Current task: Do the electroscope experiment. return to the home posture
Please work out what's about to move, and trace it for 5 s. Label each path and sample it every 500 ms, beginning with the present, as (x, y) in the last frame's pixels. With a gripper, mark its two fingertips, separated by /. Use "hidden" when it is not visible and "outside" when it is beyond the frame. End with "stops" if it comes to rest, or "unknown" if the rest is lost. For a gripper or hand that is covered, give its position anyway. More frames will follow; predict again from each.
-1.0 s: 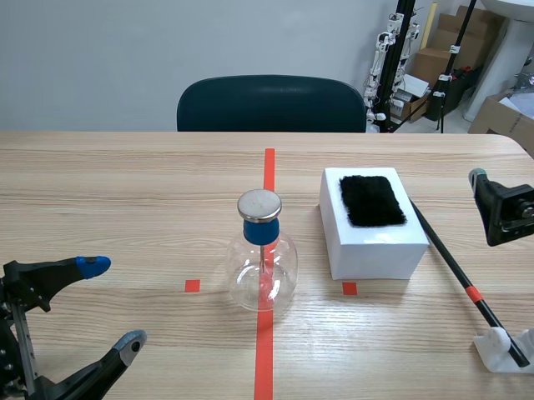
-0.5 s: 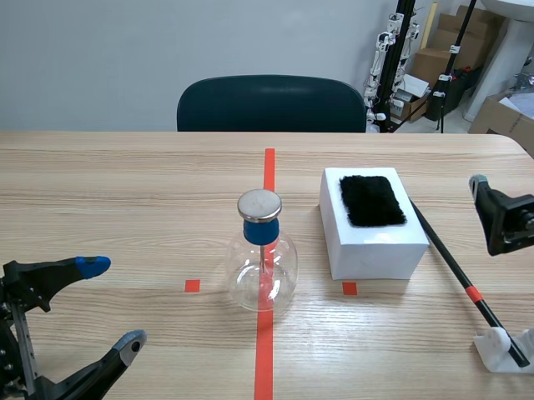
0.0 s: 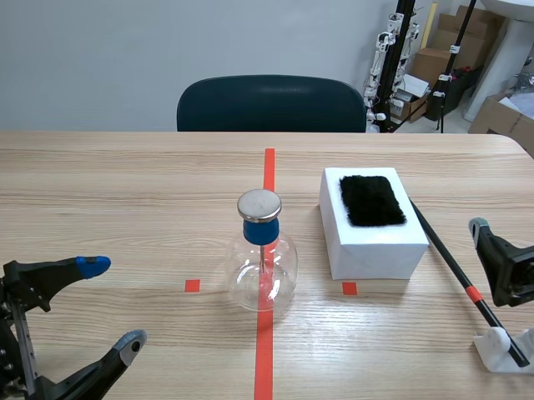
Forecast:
robot's left gripper: (109, 270)/(140, 333) (92, 241)/(119, 296) (66, 244)/(93, 303) (88, 253)/(122, 309) (33, 241)/(88, 300) (32, 255)/(93, 326) (14, 254)/(97, 323) (30, 276)/(113, 350) stops
robot's right gripper: (478, 229)/outside (419, 232)/(491, 193) (437, 280)/(514, 228) (477, 331)/outside (457, 301)/outside (446, 323)/outside (433, 350)/(517, 253) stops

